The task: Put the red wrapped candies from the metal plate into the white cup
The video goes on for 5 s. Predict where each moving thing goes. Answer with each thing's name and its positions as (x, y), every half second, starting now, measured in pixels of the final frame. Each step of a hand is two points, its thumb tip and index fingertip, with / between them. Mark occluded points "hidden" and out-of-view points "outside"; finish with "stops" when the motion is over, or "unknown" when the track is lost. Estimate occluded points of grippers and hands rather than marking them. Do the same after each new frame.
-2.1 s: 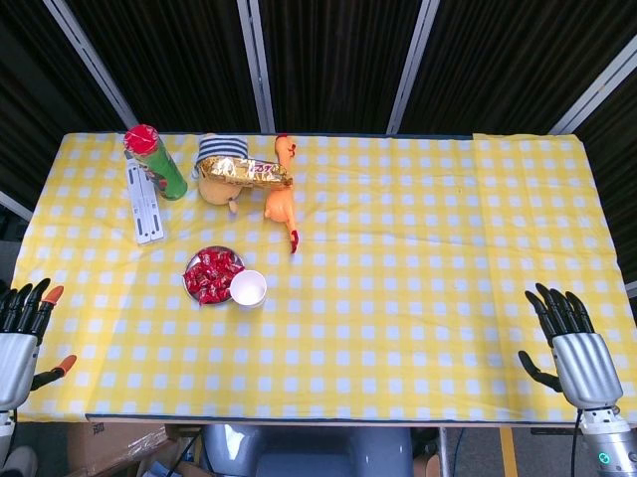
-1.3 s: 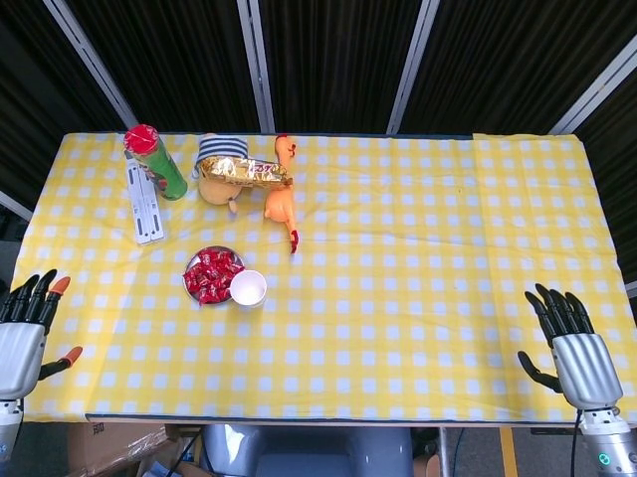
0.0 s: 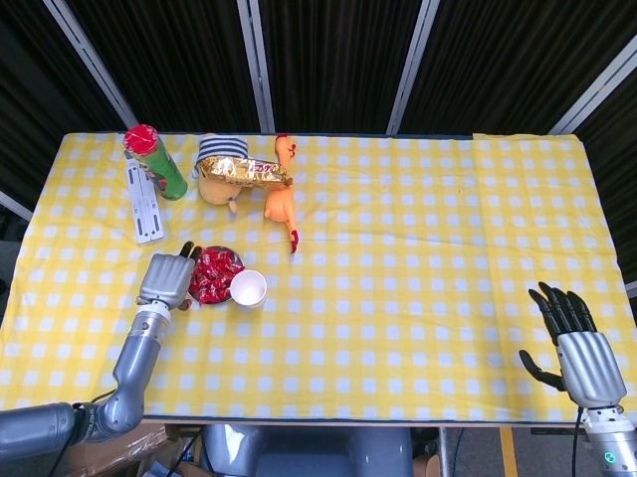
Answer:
red wrapped candy: (192, 281) hidden hidden hidden hidden (182, 296) hidden hidden (182, 296) stops
red wrapped candy: (210, 272) (210, 272) (213, 272) (215, 273) (213, 272) (209, 269) (213, 268) (231, 272) (254, 280) (260, 286) (255, 292)
left robot hand: (190, 301)/(200, 248) (197, 299)/(208, 251) (203, 299)/(212, 257) (207, 295)/(213, 264) (206, 289)/(211, 262) (200, 282)/(209, 254) (203, 282)/(213, 252) (221, 286)/(232, 258) (242, 291)/(252, 267) (248, 293)/(258, 268) (244, 293)/(257, 262)

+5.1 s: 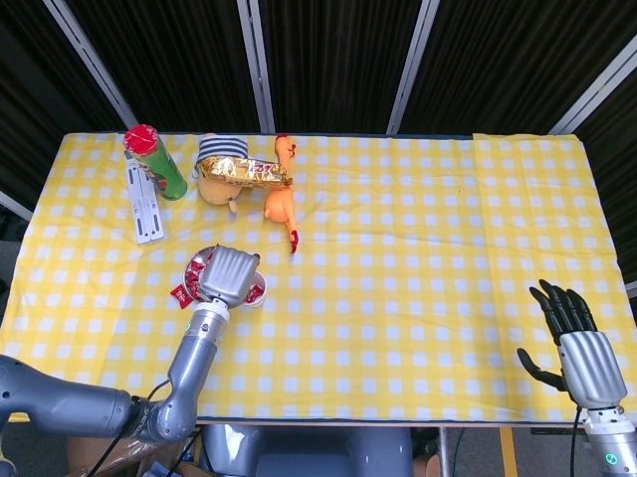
left robot hand: (244, 293)/(257, 261) (243, 293)/(260, 257) (241, 292)/(256, 249) (198, 291)/(211, 238) (194, 291)/(205, 239) (206, 292)/(218, 245) (213, 294)/(223, 251) (214, 293)/(223, 260) (211, 291)/(220, 264) (203, 287)/(211, 259) (195, 281)/(203, 251)

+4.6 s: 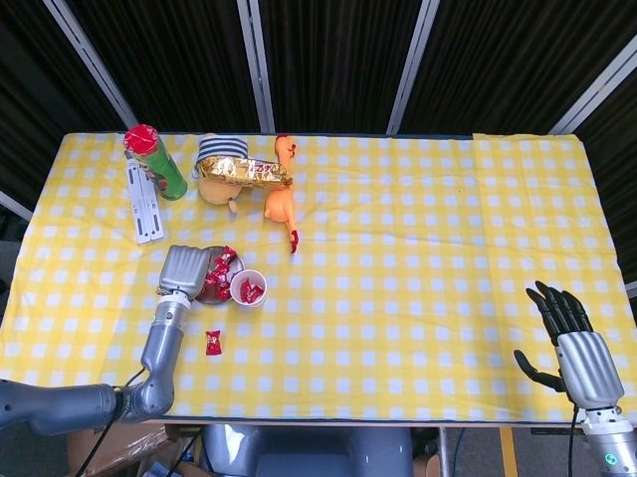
left robot hand: (201, 286)/(209, 257) (193, 279)/(202, 249) (220, 285)/(233, 253) (245, 293)/(257, 264) (242, 295)/(256, 258) (216, 291)/(228, 245) (204, 290)/(215, 240) (212, 292)/(223, 248) (216, 292)/(226, 257) (213, 291)/(222, 262) (208, 285)/(219, 255)

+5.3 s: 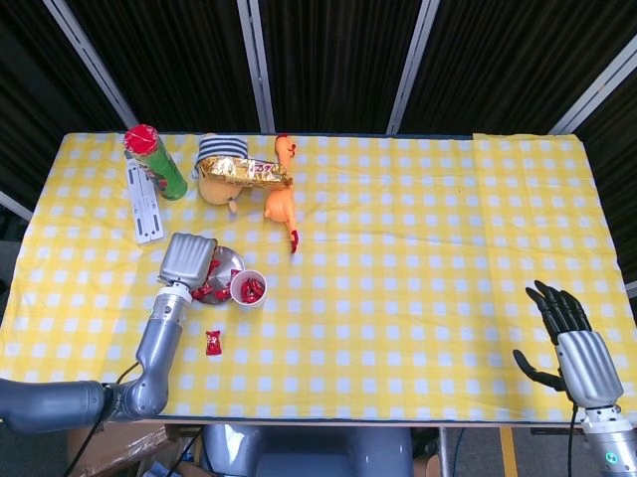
red wrapped candy: (210, 264) (234, 272) (253, 287) stops
left robot hand: (204, 277)/(216, 247) (226, 283)/(239, 253) (244, 292)/(260, 262) (242, 292)/(257, 256) (229, 294)/(241, 255) (202, 333)/(220, 296) (199, 351)/(218, 316) (206, 351)/(224, 319) (211, 355)/(230, 326) (209, 351)/(223, 331) (216, 344)/(228, 323)

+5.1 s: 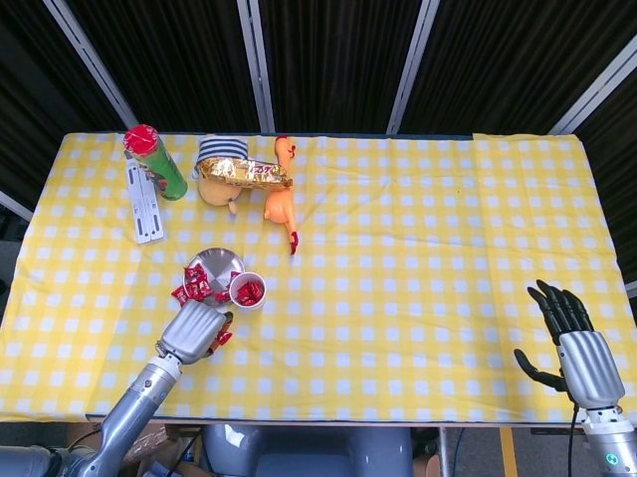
red wrapped candy: (221, 335) (241, 305) (253, 293) stops
red wrapped candy: (183, 297) (183, 297) (183, 297) (183, 297) (183, 297) (183, 297) (183, 297) (183, 297) (184, 298) (184, 302) (186, 311)
left robot hand: (218, 343)/(229, 322) (237, 313)/(246, 293) (247, 300)/(257, 276) (239, 297)/(249, 266) (184, 302)/(192, 272) (162, 312)/(171, 288) (159, 309)/(166, 285) (163, 306)/(170, 281) (173, 307)/(179, 283) (173, 312)/(179, 288) (172, 319)/(179, 296)

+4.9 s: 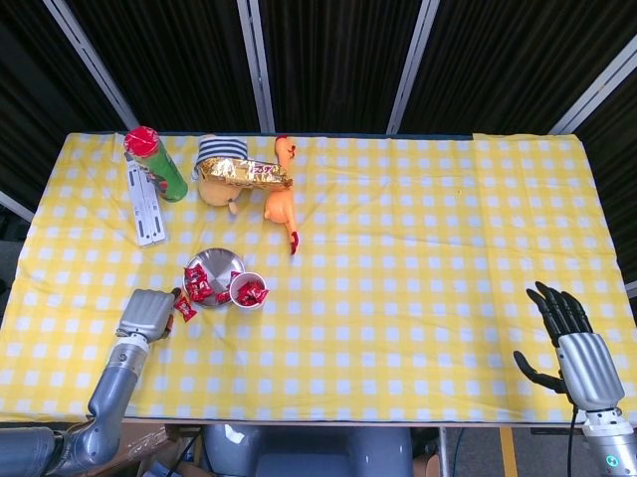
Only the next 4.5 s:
red wrapped candy: (185, 309) (189, 318) (191, 325) (191, 326) (192, 326) (194, 328) (204, 319) (228, 298) (246, 289) (249, 289)
left robot hand: (171, 317)/(178, 294) (176, 324)/(184, 302) (179, 339)/(189, 303) (181, 336)/(194, 300) (185, 334)/(198, 306) (190, 335)/(201, 313) (200, 326)/(210, 305) (223, 305)/(232, 282) (239, 297)/(250, 271) (238, 297)/(248, 266)

